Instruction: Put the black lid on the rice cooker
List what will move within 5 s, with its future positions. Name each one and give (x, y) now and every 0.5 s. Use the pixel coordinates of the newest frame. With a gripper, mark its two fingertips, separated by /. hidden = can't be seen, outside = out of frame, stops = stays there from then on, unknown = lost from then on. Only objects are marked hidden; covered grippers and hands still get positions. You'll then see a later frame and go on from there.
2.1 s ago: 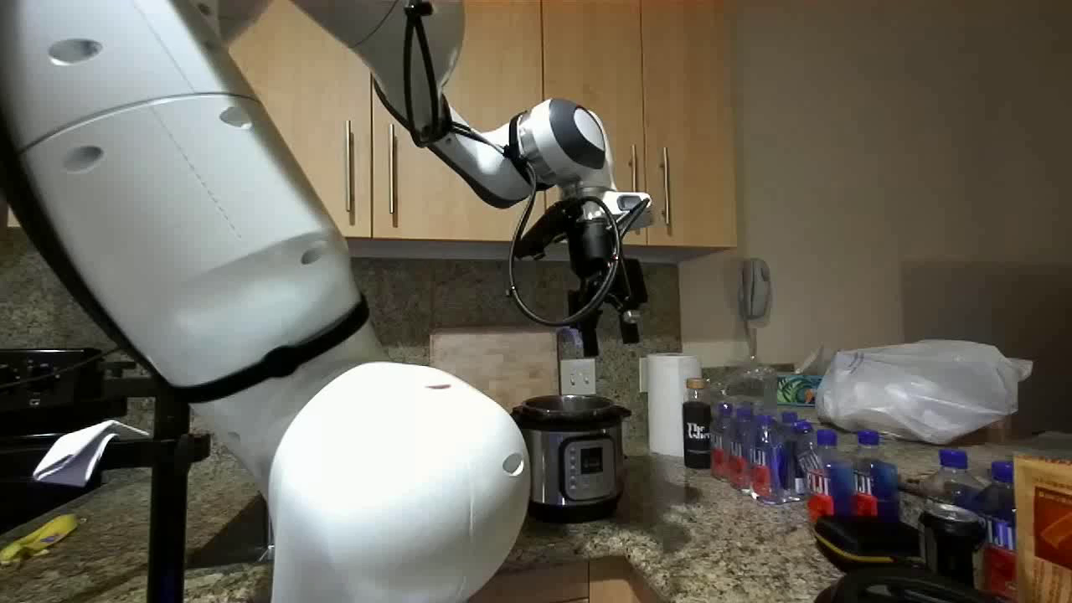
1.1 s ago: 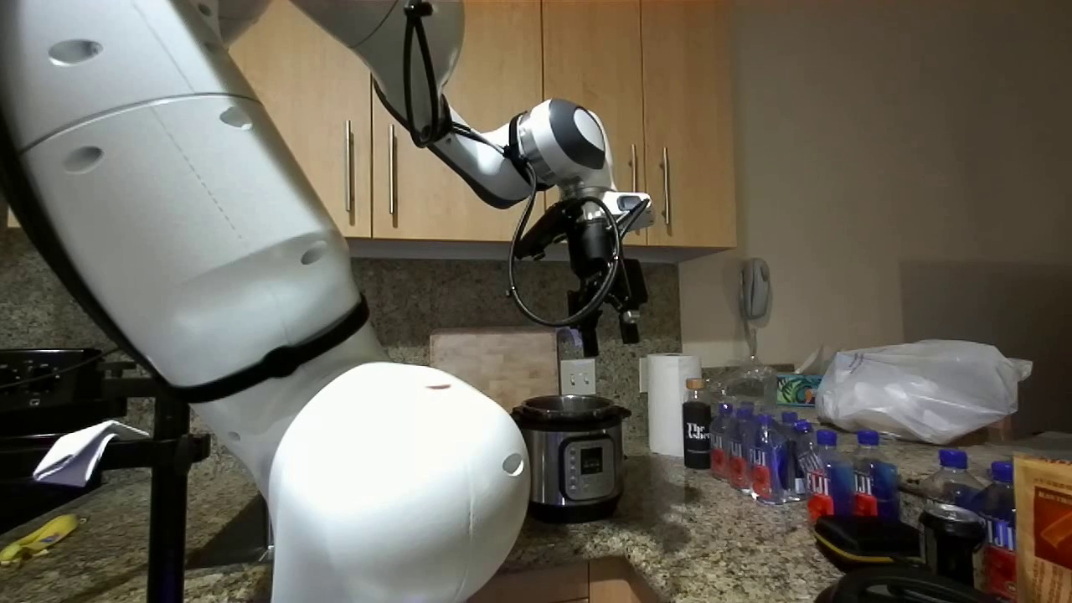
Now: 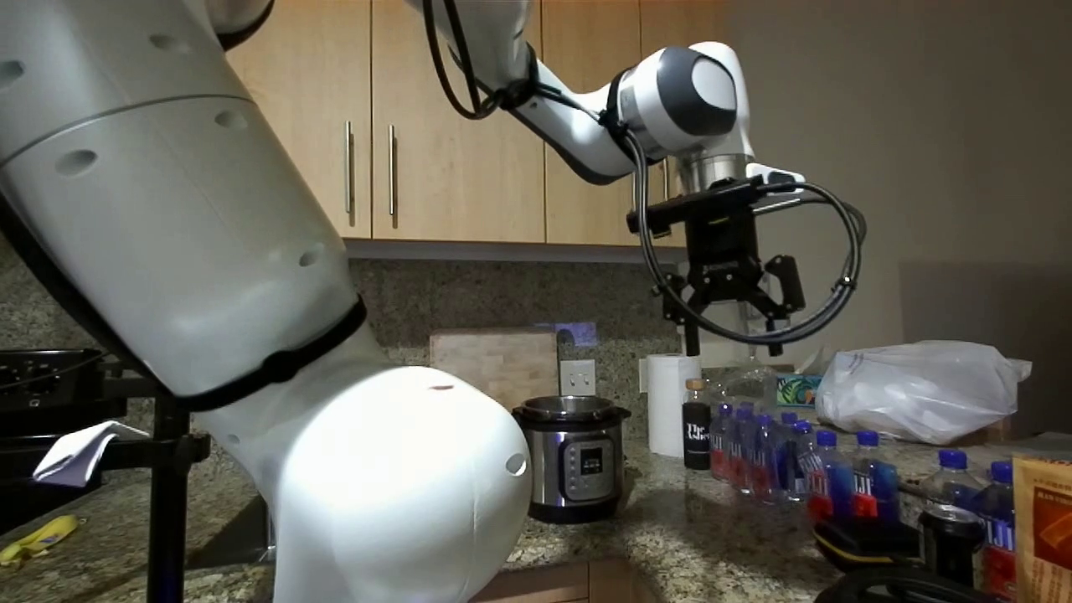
gripper: (772, 354)/(697, 356) (783, 387)/(708, 374) (814, 397)/(738, 382) (879, 506)/(807, 467) (901, 465)/(833, 429) (899, 456)/(833, 419) (913, 460)/(847, 424) (919, 461)/(852, 426) (952, 484)/(878, 444) (967, 520)/(890, 474) (968, 518)/(890, 472)

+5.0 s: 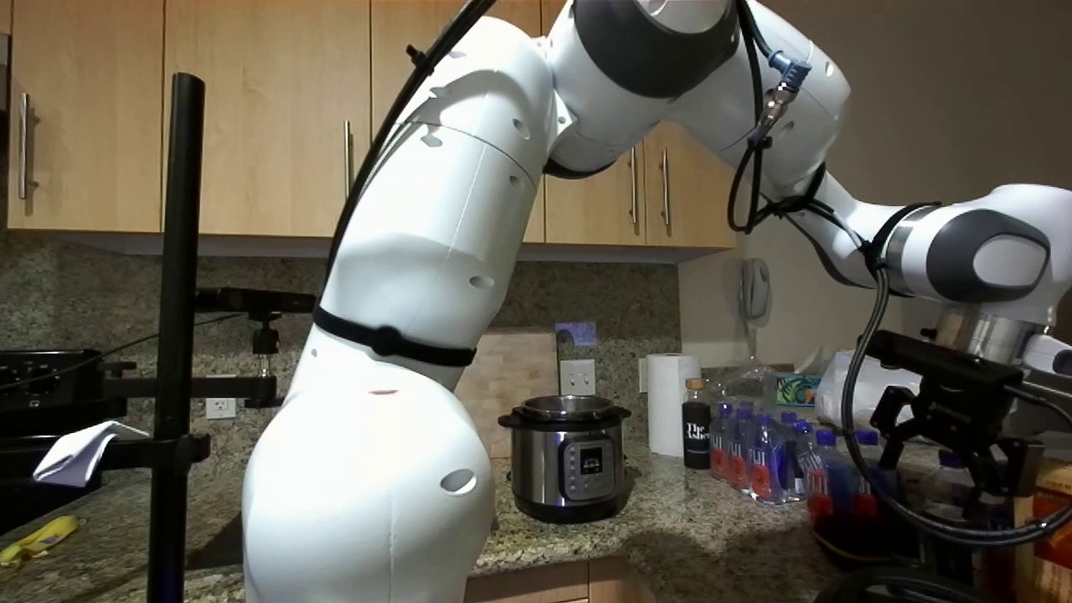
gripper: (968, 518)/(890, 472) (983, 526)/(901, 481) (990, 579)/(899, 527) (944, 579)/(875, 523) (936, 588)/(882, 521) (924, 590)/(879, 520) (925, 592)/(881, 521) outside/(899, 536) outside/(898, 567) outside/(911, 587) (914, 593)/(913, 593)

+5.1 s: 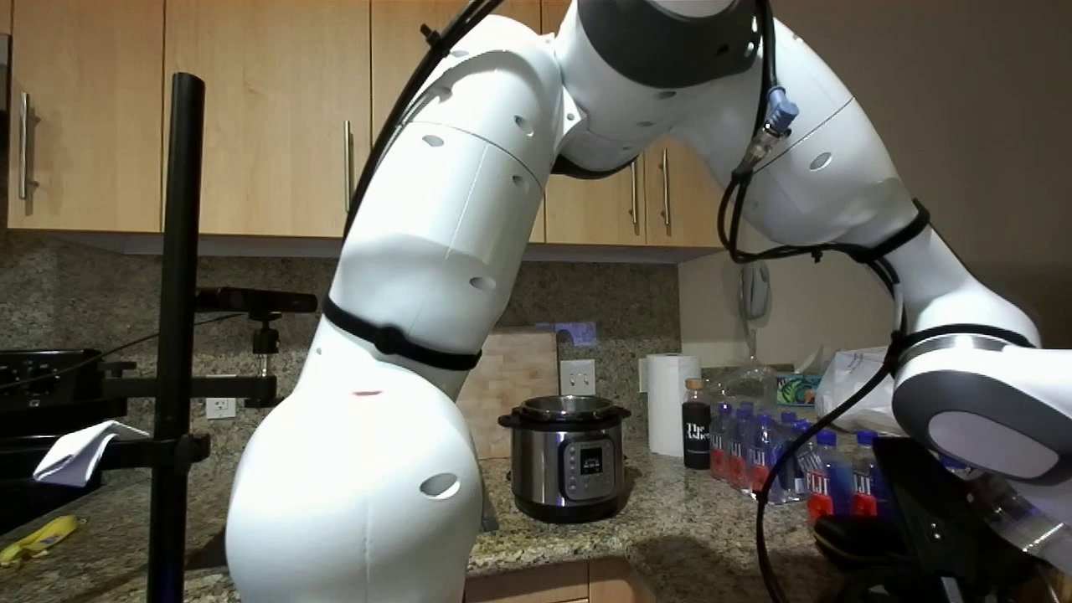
black rice cooker lid: (916, 598) (916, 598) (916, 598) (914, 592) (907, 573) (899, 555) (887, 532) (876, 515) (868, 510) (844, 492) (807, 478)
gripper: (913, 593)/(913, 593) (909, 595)/(909, 595) (901, 598)/(901, 596) (898, 579)/(897, 579) (894, 550)/(893, 548) (888, 533)/(887, 532) (862, 489)/(861, 488) (853, 483)/(853, 483) (850, 491)/(850, 491) (815, 439)/(815, 439) (740, 399)/(740, 399)

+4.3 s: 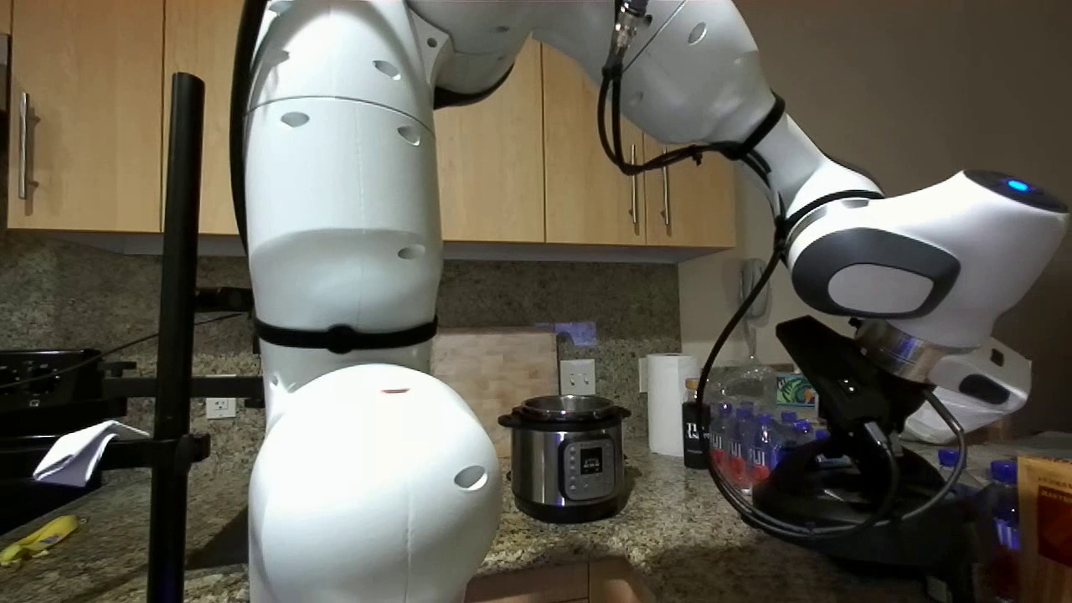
black rice cooker lid: (856, 497) (819, 483) (783, 468) (748, 447) (718, 404) (669, 377) (649, 374) (638, 376) (624, 377) (593, 365) (572, 384)
gripper: (830, 459)/(830, 459) (770, 412)/(770, 412) (722, 404)/(722, 404) (719, 417)/(719, 417) (686, 377)/(686, 377) (641, 351)/(641, 351) (606, 359)/(606, 359) (607, 373)/(607, 373) (602, 356)/(602, 356) (570, 345)/(570, 345) (549, 363)/(549, 363)

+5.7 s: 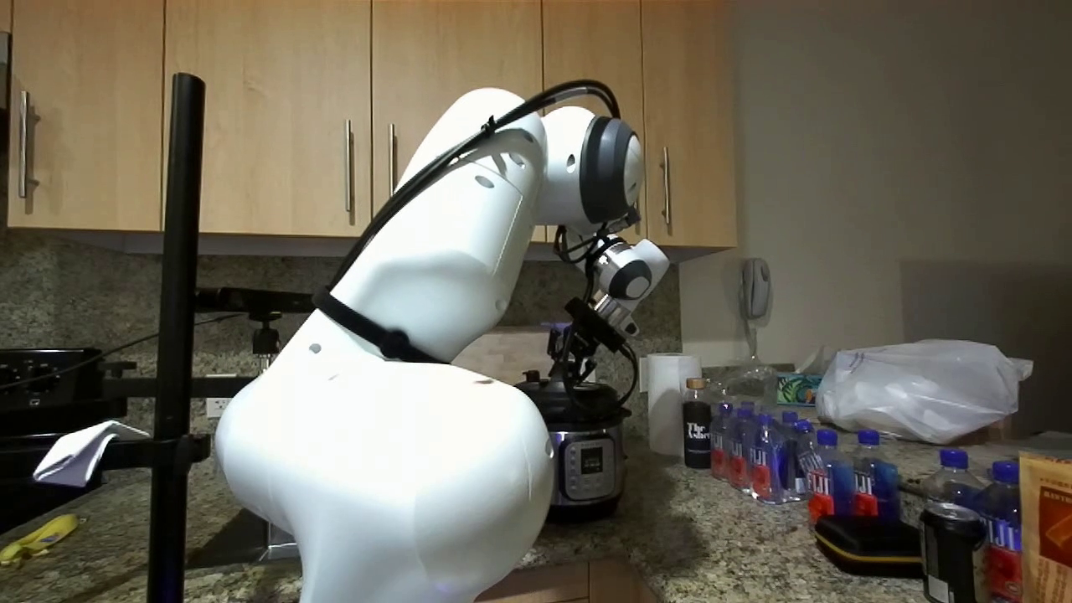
gripper: (550, 377)/(550, 377) (552, 376)/(552, 376) (555, 373)/(555, 373) (553, 376)/(553, 376) (553, 377)/(553, 377) (554, 378)/(554, 378) (555, 381)/(555, 381) (553, 383)/(553, 383) (554, 383)/(554, 383) (564, 381)/(551, 375) (581, 374)/(550, 361)

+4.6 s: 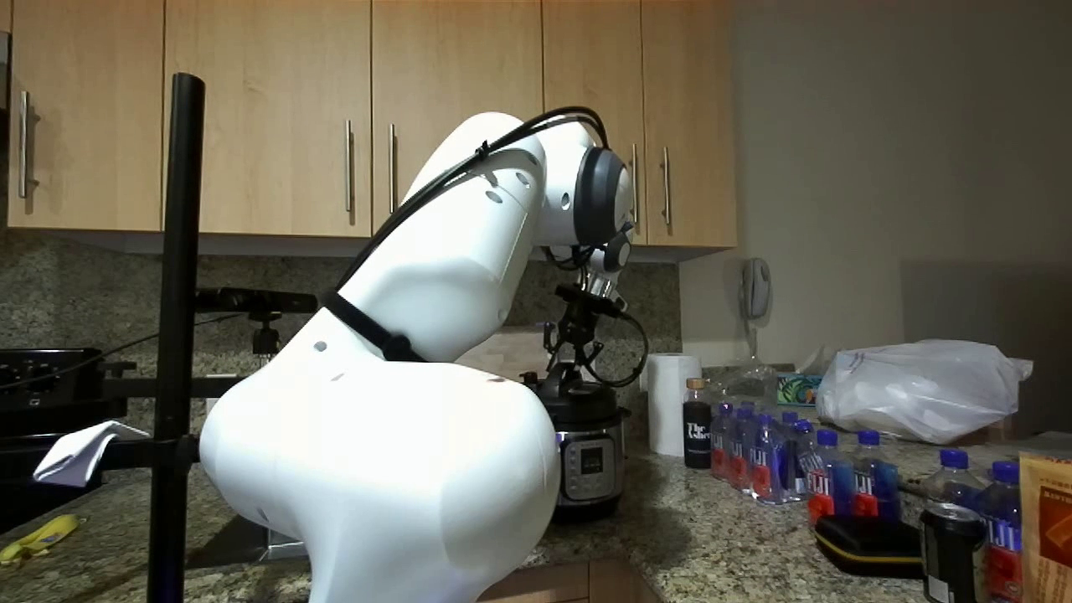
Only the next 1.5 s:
gripper: (567, 380)/(550, 372) (586, 371)/(551, 357) (623, 342)/(584, 335) (671, 334)/(628, 336)

